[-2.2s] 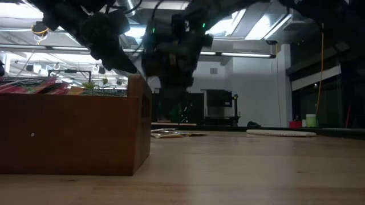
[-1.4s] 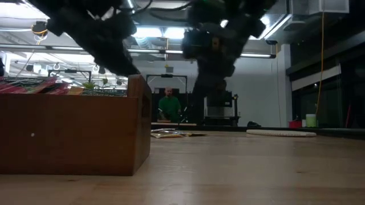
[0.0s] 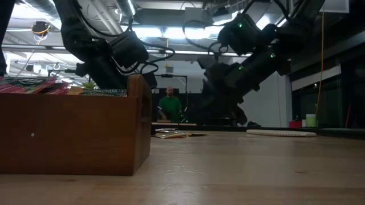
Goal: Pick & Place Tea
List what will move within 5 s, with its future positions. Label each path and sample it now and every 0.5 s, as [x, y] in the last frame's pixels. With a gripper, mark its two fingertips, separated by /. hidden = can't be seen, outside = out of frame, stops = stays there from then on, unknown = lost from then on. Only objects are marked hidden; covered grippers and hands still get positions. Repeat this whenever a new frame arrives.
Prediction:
robot's left gripper: [149, 141]/[149, 141] [155, 119]/[155, 119] [149, 128]/[149, 128] [152, 144]/[152, 144] [153, 143]/[153, 143] [156, 141]/[156, 141] [160, 138]/[160, 138] [160, 138]/[160, 138] [161, 137]/[161, 137] [160, 138]/[160, 138] [158, 140]/[158, 140]
robot's right gripper: [189, 116]/[193, 121] [190, 124]/[195, 129] [190, 124]/[195, 129] [194, 128]/[199, 132] [188, 135]/[193, 141] [189, 136]/[194, 141] [191, 140]/[196, 145] [188, 138]/[192, 142] [188, 138]/[191, 139] [188, 137]/[190, 139] [178, 128]/[182, 131]

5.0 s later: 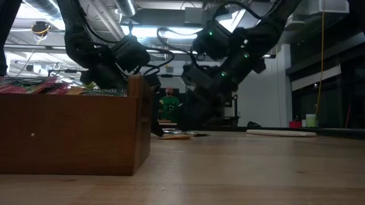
yellow mango tea packet: [174, 137] [175, 137] [175, 137] [175, 137] [181, 136] [184, 134] stops
robot's left gripper: [158, 140]/[158, 140] [158, 133]/[158, 133] [163, 121]/[163, 121] [167, 120]/[167, 120] [166, 145]/[166, 145] [164, 149]/[164, 149] [161, 151]/[161, 151] [163, 148]/[163, 148] [164, 148]/[164, 148] [166, 146]/[166, 146] [172, 140]/[172, 140]
robot's right gripper: [178, 128]/[182, 131] [183, 127]/[186, 129] [190, 132]/[193, 133] [193, 133]/[196, 134] [203, 138]/[207, 138] [210, 146]/[215, 146] [240, 142]/[244, 142] [217, 112]/[223, 118] [196, 126]/[206, 138] [185, 123]/[195, 137] [187, 125]/[192, 133]

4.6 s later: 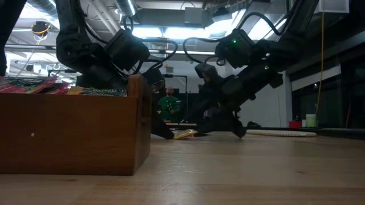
yellow mango tea packet: [184, 134] [184, 133] [183, 132] [176, 120] [168, 108] [165, 101] [160, 100] [150, 70] [153, 56] [161, 47] [168, 38]
robot's left gripper: [166, 146]/[166, 146] [172, 139]/[172, 139] [173, 135]/[173, 135] [163, 102]/[164, 101] [160, 98]/[164, 91] [161, 96]/[163, 92] [161, 93]/[161, 93] [144, 64]/[144, 64] [153, 44]/[153, 44] [158, 30]/[158, 30] [163, 36]/[163, 36]
robot's right gripper: [185, 122]/[194, 135] [187, 127]/[191, 132] [190, 131]/[190, 131] [192, 133]/[192, 133] [177, 109]/[177, 109] [173, 99]/[173, 99] [173, 100]/[174, 101] [173, 88]/[175, 100] [173, 53]/[171, 72] [174, 41]/[171, 60] [174, 45]/[173, 52]

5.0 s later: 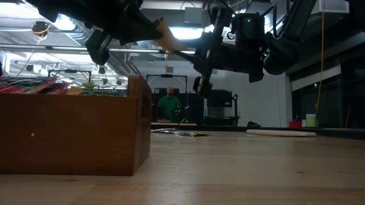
yellow mango tea packet: [168, 38] [165, 42] [166, 56] [167, 73] [166, 83] [167, 70] [169, 68] [169, 69] [168, 71] [166, 68] [156, 51]
robot's left gripper: [163, 36]/[163, 36] [162, 42]/[159, 45] [151, 64]/[148, 66] [150, 72]/[154, 63] [148, 78]/[154, 73] [158, 68]/[163, 60] [157, 70]/[162, 62] [159, 67]/[159, 66] [157, 71]/[157, 71] [156, 64]/[156, 64] [143, 32]/[143, 32]
robot's right gripper: [174, 45]/[173, 52] [174, 49]/[173, 50] [174, 60]/[174, 61] [169, 78]/[169, 79] [172, 83]/[173, 84] [173, 68]/[173, 69] [174, 68]/[175, 69] [176, 69]/[176, 70] [171, 74]/[174, 76] [187, 94]/[190, 98] [227, 92]/[227, 97]

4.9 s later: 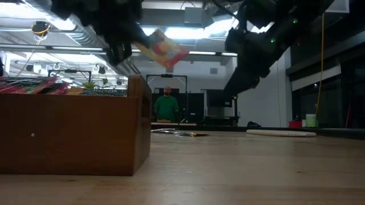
yellow mango tea packet: [161, 49] [135, 57] [109, 65] [89, 74] [92, 88] [94, 101] [96, 109] stops
dark and gold tea packet: [195, 134] [195, 134] [195, 134] [195, 134] [195, 134] [195, 134] [195, 134] [195, 134] [197, 135] [201, 135] [204, 135]
robot's left gripper: [148, 42]/[148, 42] [120, 13]/[120, 13] [100, 6]/[100, 6] [88, 44]/[88, 44] [100, 53]/[100, 52] [103, 56]/[102, 53] [146, 74]/[146, 73] [167, 92]/[167, 92] [165, 113]/[165, 113] [156, 131]/[157, 131] [144, 137]/[144, 137]
robot's right gripper: [224, 94]/[224, 98] [227, 92]/[228, 97] [227, 92]/[228, 97] [227, 92]/[228, 98] [227, 93]/[228, 98] [227, 93]/[228, 98] [219, 85]/[221, 91] [216, 86]/[220, 90] stops

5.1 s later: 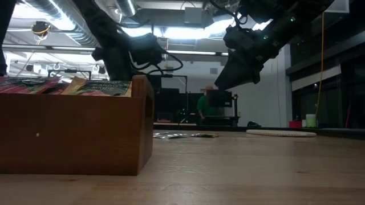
orange-brown tea packet: [156, 134] [154, 134] [151, 134] [156, 132] [157, 132] [158, 132] [157, 130] [155, 129] [156, 123] [164, 99] [164, 88]
dark and gold tea packet: [205, 135] [205, 135] [205, 135] [205, 135] [205, 135] [202, 134] [199, 134] [197, 134] stops
robot's left gripper: [139, 138]/[139, 138] [146, 117]/[146, 117] [132, 118]/[132, 118] [117, 144]/[117, 144] [124, 140]/[124, 140] [125, 140]/[125, 140] [126, 140]/[126, 140] [121, 122]/[121, 122] [130, 89]/[130, 89] [140, 66]/[141, 65] [140, 68]/[141, 61]
robot's right gripper: [215, 85]/[219, 90] [213, 79]/[216, 86] [206, 101]/[209, 107] [200, 105]/[205, 111] [191, 102]/[197, 109] [169, 127]/[176, 135] [160, 127]/[166, 133] [165, 132]/[165, 132] [164, 119]/[164, 119] [172, 86]/[172, 86] [172, 81]/[172, 81]

